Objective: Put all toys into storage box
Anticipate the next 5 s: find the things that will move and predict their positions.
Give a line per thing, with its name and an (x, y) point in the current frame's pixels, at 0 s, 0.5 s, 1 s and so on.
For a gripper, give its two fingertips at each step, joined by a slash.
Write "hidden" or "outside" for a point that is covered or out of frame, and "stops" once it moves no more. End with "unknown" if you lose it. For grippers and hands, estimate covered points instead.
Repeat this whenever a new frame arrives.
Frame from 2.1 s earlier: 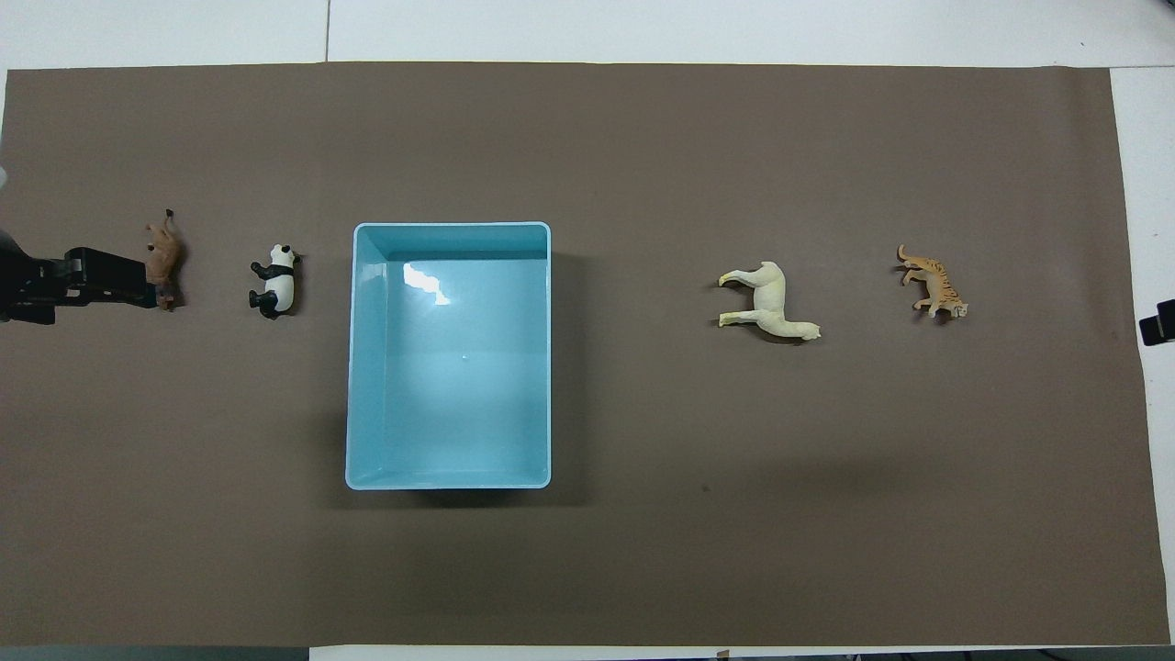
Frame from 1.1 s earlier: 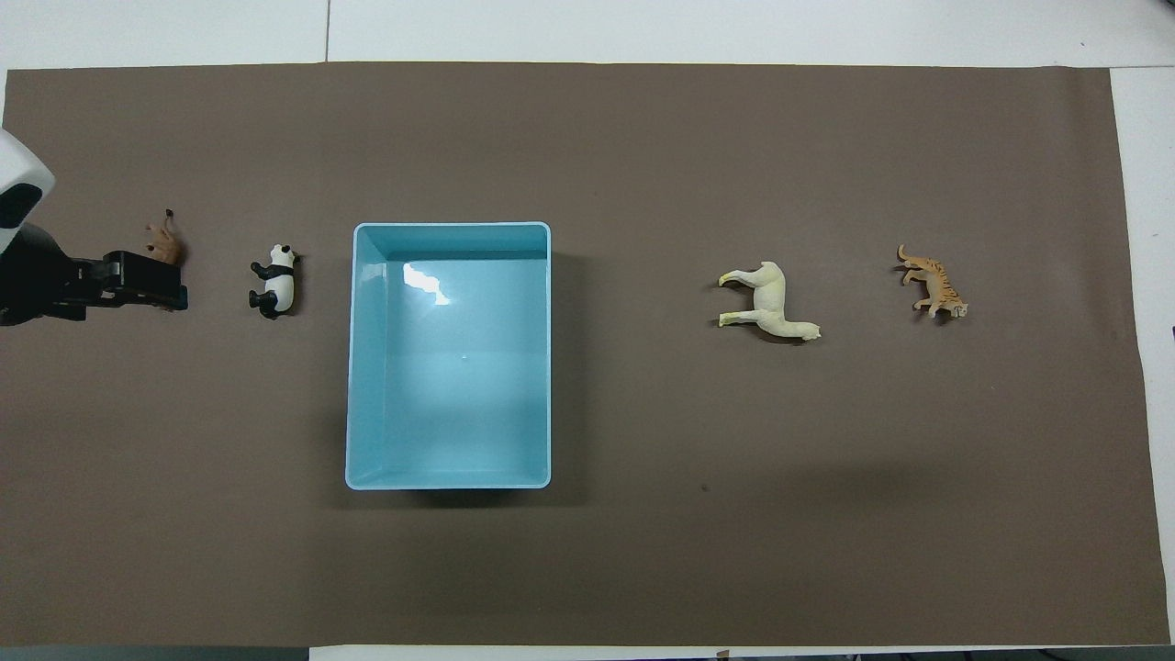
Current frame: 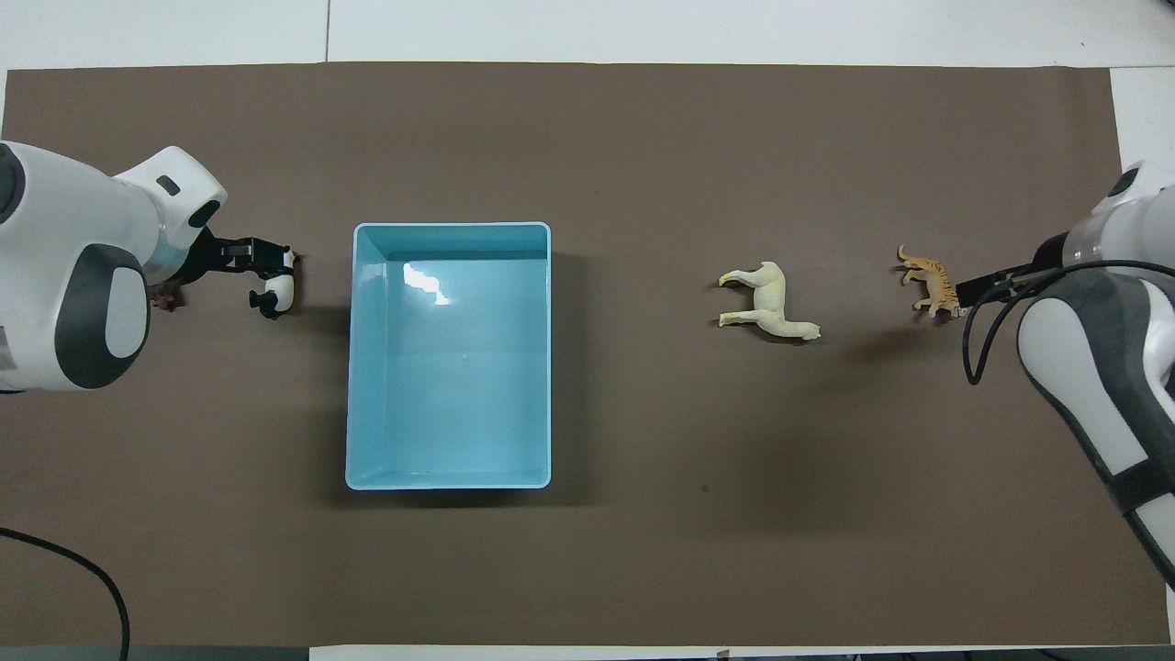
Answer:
black and white toy panda: (275, 281) (275, 281) (275, 281) (268, 281) (252, 271) (221, 244) (287, 252) (466, 356) (504, 366) hidden hidden
orange toy tiger: (933, 286) (933, 286) (933, 286) (932, 287) (930, 285) (936, 271) (970, 247) (951, 246) (709, 280) hidden hidden
robot's left gripper: (267, 261)/(195, 264) (279, 268)/(209, 275) (286, 267)/(218, 275) (280, 275)/(243, 279) (272, 271)/(241, 274) (238, 229)/(201, 235) (395, 266)/(350, 276) (434, 281)/(351, 300) (190, 238)/(102, 251) (112, 237)/(35, 248) (167, 260)/(99, 270)
robot's right gripper: (1040, 281)/(967, 295) (981, 270)/(918, 297) (979, 272)/(920, 300) (961, 280)/(910, 298) (946, 286)/(918, 295) (947, 262)/(925, 270) (1007, 245)/(981, 252) (979, 250)/(952, 255) (726, 265)/(697, 257) (504, 346)/(476, 337) (505, 367)/(455, 349)

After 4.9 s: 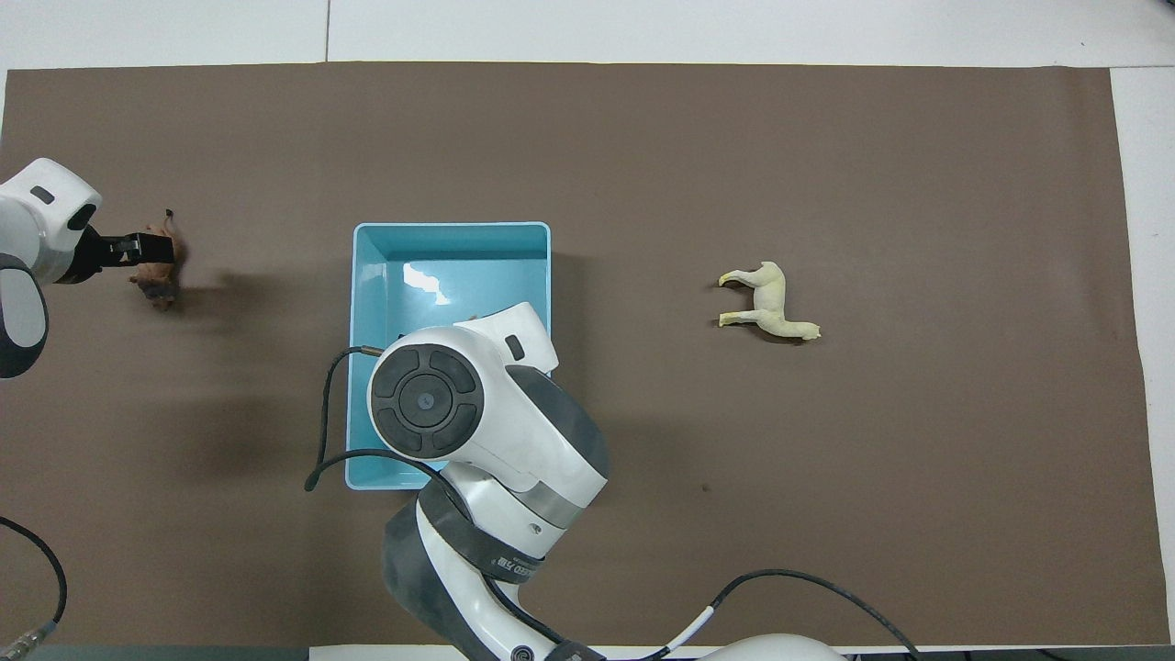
brown toy lion: (162, 263) (162, 263) (162, 263) (159, 261) (153, 240) (184, 202) (299, 210) (450, 289) (481, 307) hidden (481, 307)
cream toy horse: (767, 303) (767, 303) hidden (767, 303) (767, 303) (769, 302) (776, 298) (802, 263) (663, 275) hidden hidden
robot's left gripper: (160, 252)/(92, 261) (183, 281)/(117, 290) (174, 283)/(110, 294) (165, 285)/(128, 291) (148, 266)/(119, 272) (185, 220)/(151, 225) (380, 261)/(347, 270) (417, 283)/(340, 304) (228, 249)/(137, 262) (136, 295)/(29, 312) (134, 294)/(32, 315)
robot's right gripper: (491, 365)/(454, 353) (611, 332)/(537, 307) (768, 273)/(697, 261) (797, 297)/(731, 288) (808, 302)/(743, 297) (794, 305)/(741, 302) (805, 287)/(774, 285) (831, 260)/(792, 258) (634, 290)/(597, 283) (470, 340)/(435, 339) (525, 360)/(449, 340)

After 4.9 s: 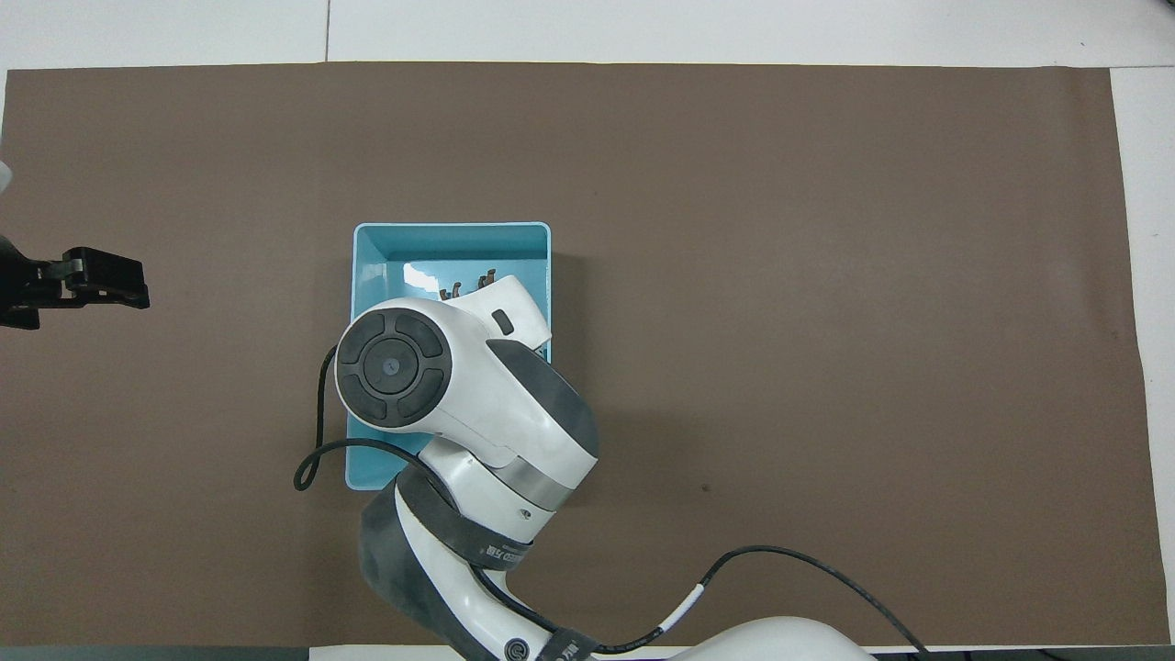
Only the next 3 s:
robot's left gripper: (134, 295)/(31, 316) (139, 281)/(38, 301) (154, 281)/(54, 299) (146, 284)/(45, 303) (150, 295)/(49, 313) stops
robot's right gripper: (515, 361)/(444, 344) (771, 248)/(674, 219) (1075, 197)/(973, 197) (1173, 277)/(1072, 279) outside/(1135, 300) outside/(1145, 310) outside/(1143, 313)

